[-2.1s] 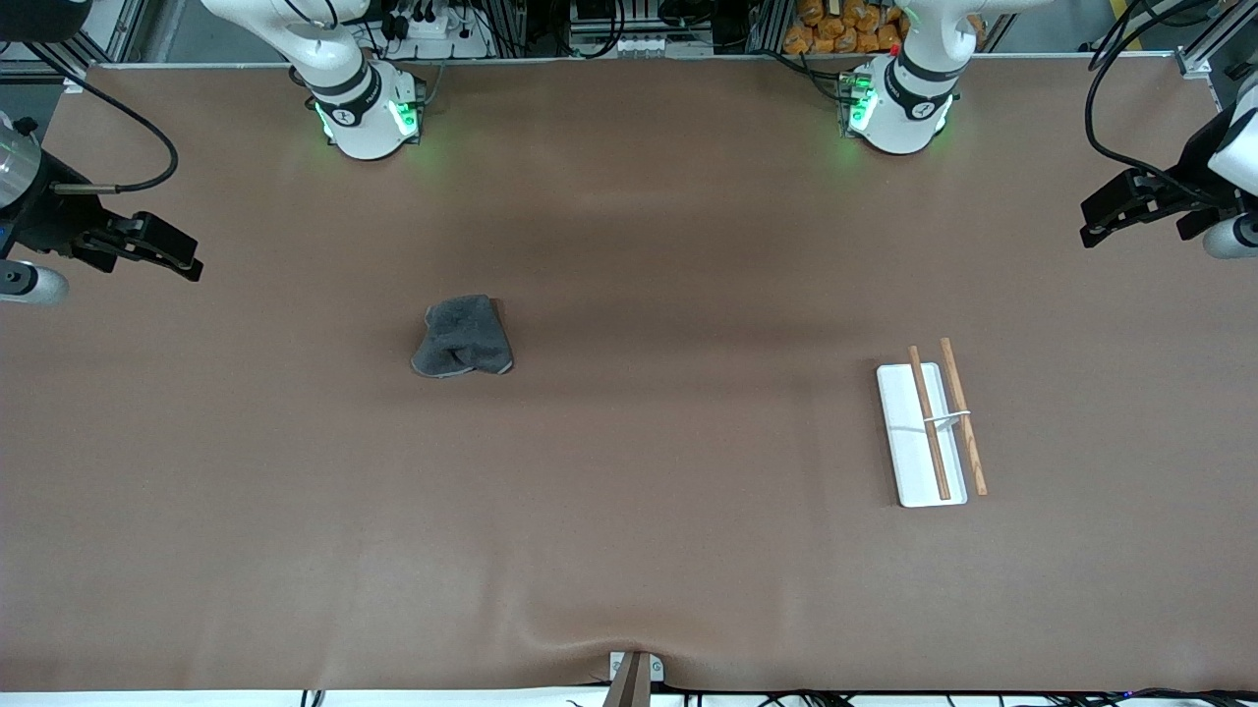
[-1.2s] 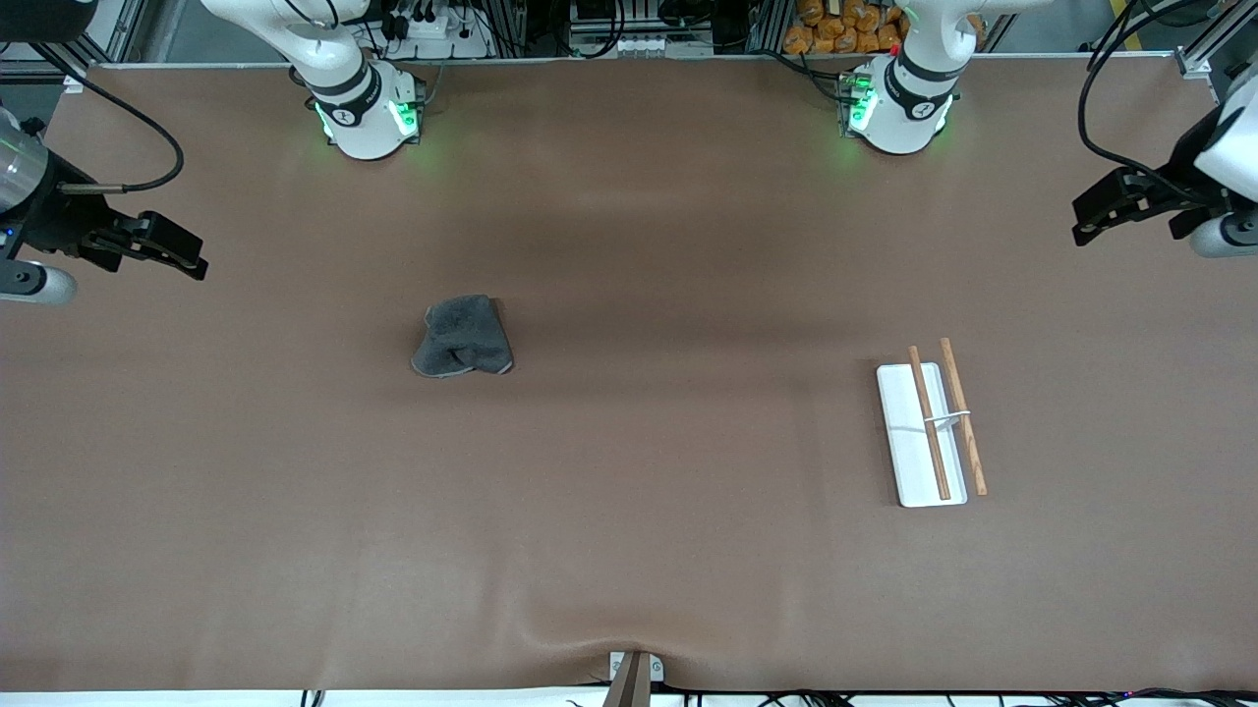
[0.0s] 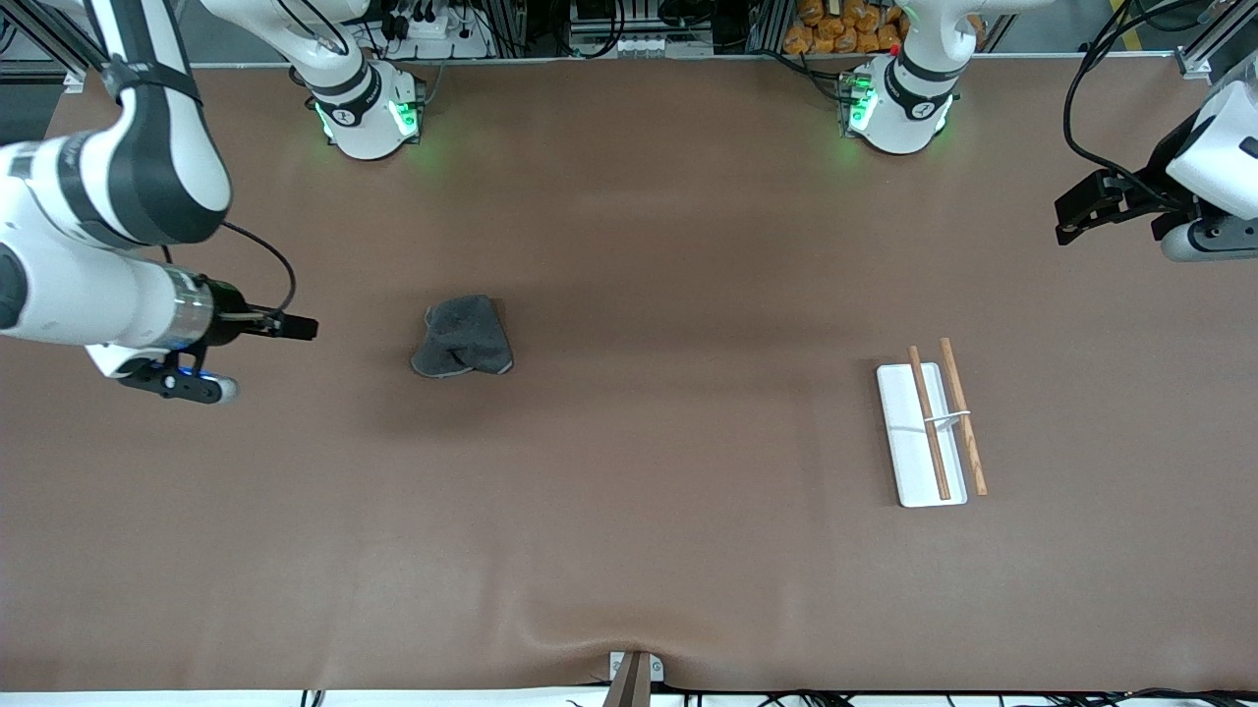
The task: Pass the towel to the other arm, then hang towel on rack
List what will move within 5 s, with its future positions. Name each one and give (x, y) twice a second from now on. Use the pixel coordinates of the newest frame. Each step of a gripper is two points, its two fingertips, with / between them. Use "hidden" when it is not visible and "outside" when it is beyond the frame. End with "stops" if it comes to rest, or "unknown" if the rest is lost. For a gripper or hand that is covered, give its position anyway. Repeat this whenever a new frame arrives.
dark gray towel: (462, 338) (462, 338) (462, 338) (462, 338) (463, 338) (467, 338) (494, 353) (538, 347) (601, 308) (651, 316) (679, 353)
robot's left gripper: (1063, 238)/(1150, 233) (1072, 246)/(1159, 238) (1064, 248)/(1150, 242) (1064, 248)/(1150, 242) (1064, 247)/(1151, 241) (1060, 242)/(1144, 237) (1057, 243)/(1141, 238) (1035, 242)/(1112, 236) (980, 257)/(1047, 249) (853, 289)/(915, 272) (752, 326)/(804, 296)
robot's right gripper: (253, 316)/(312, 328) (328, 341)/(379, 362) (377, 356)/(421, 377) (392, 347)/(432, 368) (413, 351)/(433, 362) (425, 358)/(426, 359) (461, 358)/(462, 359) (507, 328)/(507, 329) (586, 278)/(587, 279) (618, 284)/(618, 286) (665, 314)/(665, 316)

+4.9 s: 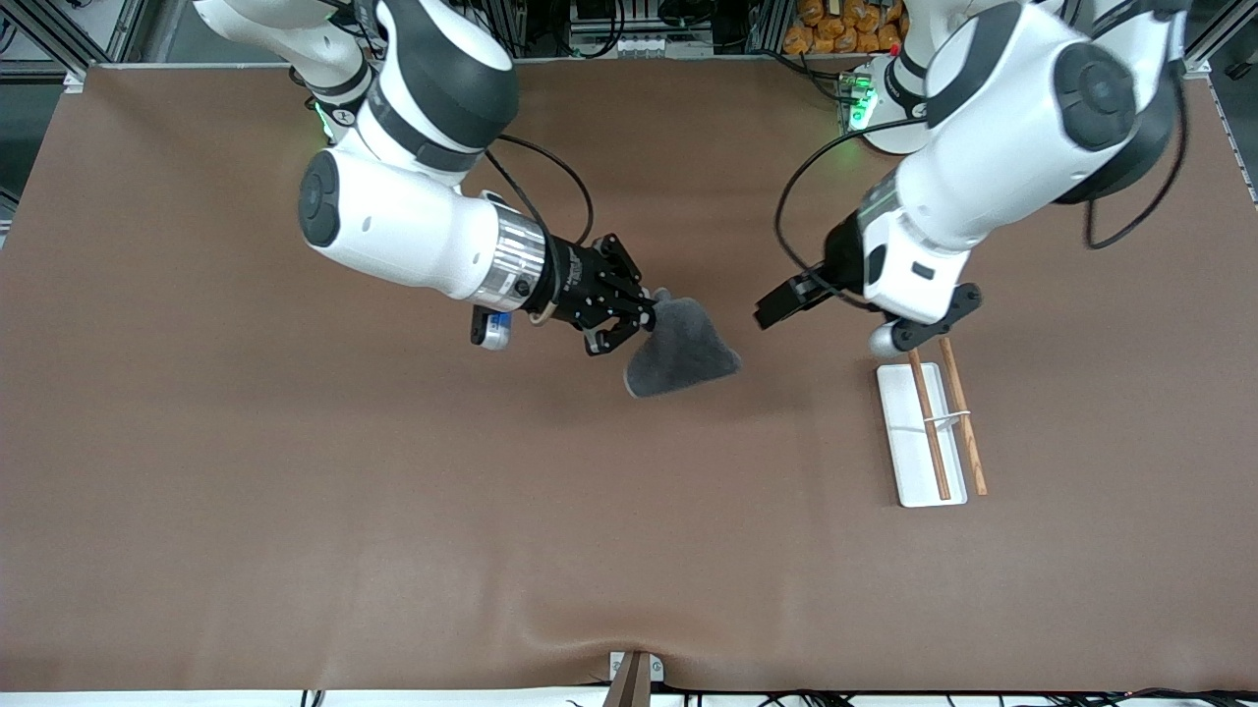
dark gray towel: (678, 352) (684, 363) (684, 363) (682, 363) (681, 363) (678, 361) (700, 358) (736, 354) (827, 358) (911, 377) (947, 398)
robot's left gripper: (762, 321)/(816, 293) (728, 338)/(771, 303) (717, 346)/(743, 314) (708, 375)/(725, 344) (697, 370)/(711, 344) (690, 349)/(696, 341) (701, 344)/(702, 342) (753, 342)/(754, 340) (848, 346)/(850, 345) (932, 359)/(934, 358) (983, 371)/(985, 371)
robot's right gripper: (661, 313)/(661, 314) (671, 330)/(671, 331) (673, 334)/(673, 336) (674, 335)/(674, 336) (675, 334)/(675, 336) (675, 333)/(675, 334) (671, 325)/(671, 330) (636, 289)/(635, 346) (513, 259)/(541, 324) (360, 261)/(417, 300) (199, 294)/(271, 305)

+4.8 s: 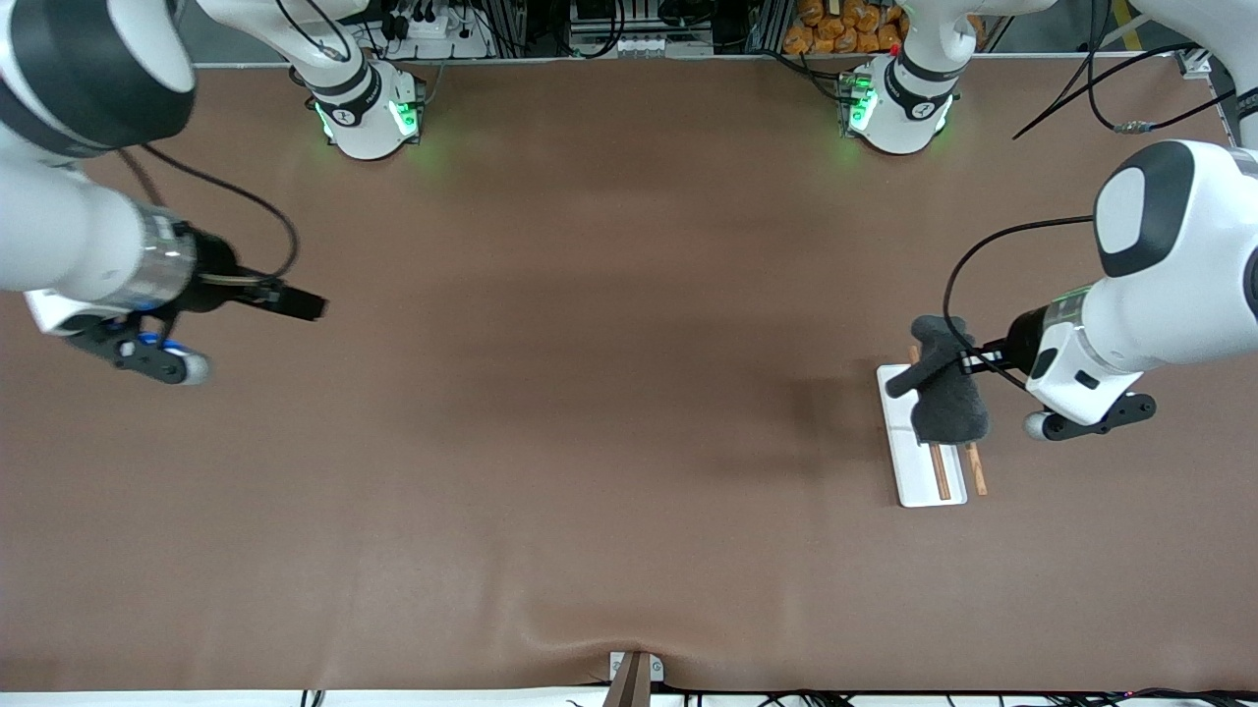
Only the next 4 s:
dark gray towel: (943, 387) (951, 412) (955, 433) (947, 443) stops
robot's left gripper: (965, 366)/(967, 365) (994, 389)/(996, 388) (980, 422)/(982, 421) (979, 430)/(981, 429) (957, 435)/(992, 427) (982, 420)/(1041, 409) (1024, 350)/(1093, 341) (1046, 286)/(1122, 278) (1050, 270)/(1130, 263)
robot's right gripper: (251, 283)/(317, 306) (152, 312)/(225, 311) (145, 289)/(219, 284) (107, 288)/(187, 283) (93, 289)/(176, 285) stops

